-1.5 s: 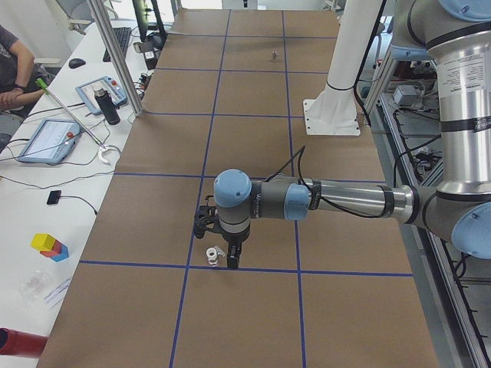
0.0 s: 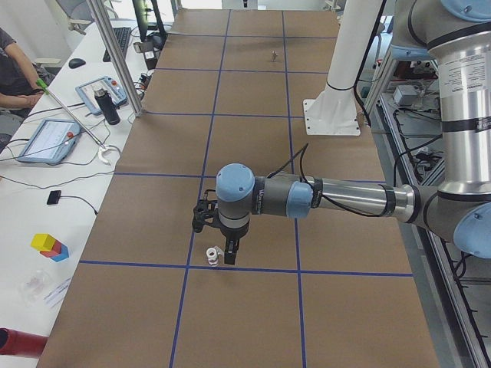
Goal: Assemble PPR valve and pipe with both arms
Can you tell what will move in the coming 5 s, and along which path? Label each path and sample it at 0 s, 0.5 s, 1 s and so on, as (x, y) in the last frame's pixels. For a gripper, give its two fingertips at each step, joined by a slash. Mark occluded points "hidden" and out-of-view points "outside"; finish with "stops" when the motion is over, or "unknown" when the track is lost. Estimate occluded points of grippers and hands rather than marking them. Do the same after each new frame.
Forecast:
robot's left gripper: (231, 260)/(236, 233) (232, 262)/(238, 235) (229, 262)/(234, 235) (213, 258)/(219, 232) (211, 259)/(217, 235) (210, 262)/(215, 238) (209, 264)/(213, 241) (209, 263)/(213, 246) (210, 263)/(213, 247) (210, 263)/(213, 248) (211, 259)/(213, 249)

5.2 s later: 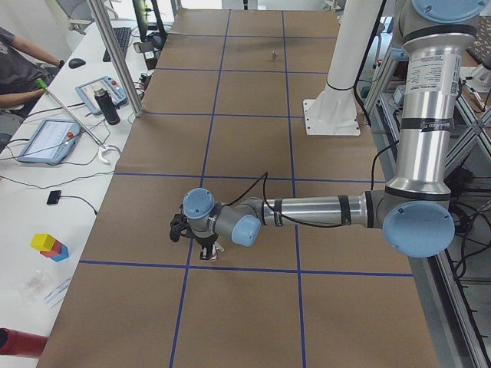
white PPR valve: (213, 251) (213, 201) (217, 166) (224, 138) (231, 111) (233, 109) stops
robot's left gripper: (209, 253)/(211, 244) (207, 210)/(208, 202) (217, 150)/(217, 143) (230, 115)/(229, 109) (232, 106)/(231, 101) (235, 106)/(235, 101) stops

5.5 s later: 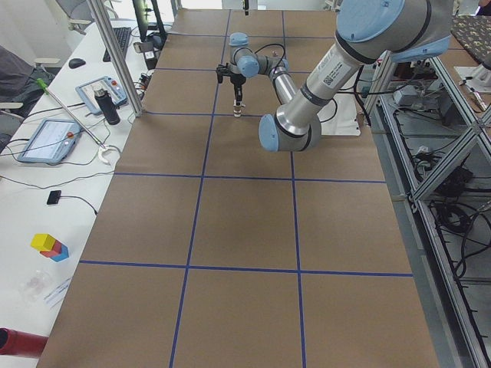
robot's left gripper: (238, 106)/(238, 102) (238, 107)/(237, 100) (240, 105)/(239, 96) (244, 112)/(244, 101) (240, 120)/(242, 109) (235, 127)/(238, 116) (234, 130)/(237, 118) stops
robot's right gripper: (248, 18)/(246, 12) (248, 18)/(246, 12) (248, 18)/(246, 12) (248, 22)/(247, 16) (258, 34)/(256, 29) (269, 42)/(265, 37) (275, 49)/(270, 44) (277, 54)/(273, 48) (277, 56)/(273, 51) (278, 58)/(275, 53) (279, 58)/(275, 54)

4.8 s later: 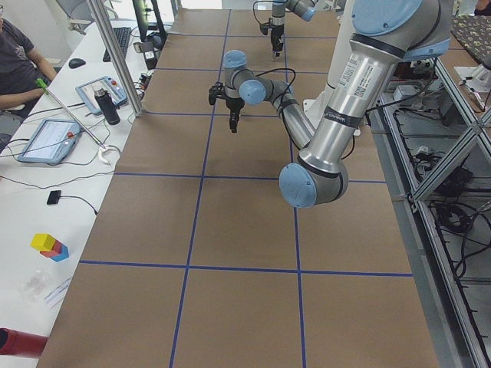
small metal pipe fitting: (275, 55) (275, 55) (275, 55) (275, 55) (274, 56) (270, 56) (264, 57) (254, 62) (241, 73) (237, 84) (235, 91)
robot's left gripper: (234, 133)/(237, 122) (234, 133)/(237, 122) (234, 134)/(237, 122) (234, 134)/(237, 122) (234, 134)/(237, 122) (234, 133)/(237, 122) (232, 133)/(235, 121) (223, 158)/(228, 146) (213, 198)/(222, 181) (211, 212)/(221, 192) (212, 213)/(221, 192)
robot's right gripper: (279, 58)/(275, 54) (278, 58)/(276, 55) (278, 59)/(275, 56) (277, 58)/(275, 55) (276, 58)/(274, 55) (275, 57)/(273, 55) (267, 57)/(266, 55) (252, 64)/(252, 61) (241, 73)/(242, 71) (234, 86)/(236, 84) (234, 91)/(236, 88)

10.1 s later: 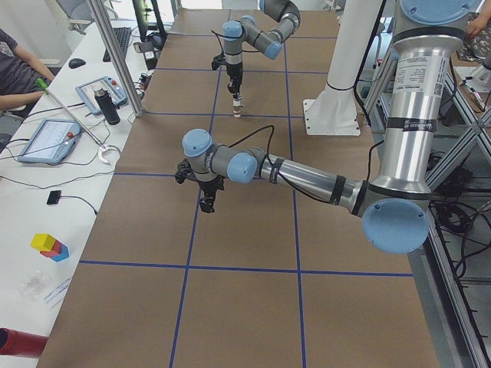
robot's left gripper: (212, 211)/(221, 191) (212, 211)/(221, 191) (212, 211)/(221, 191) (212, 209)/(221, 189) (212, 206)/(221, 186) (214, 211)/(223, 190) (215, 229)/(226, 207) (213, 241)/(224, 217) (209, 249)/(220, 224) stops
robot's right gripper: (236, 99)/(237, 96) (235, 99)/(238, 95) (235, 99)/(238, 94) (238, 90)/(243, 82) (243, 67)/(246, 59) (244, 46)/(245, 39) (248, 28)/(247, 22) (249, 25)/(248, 19) stops

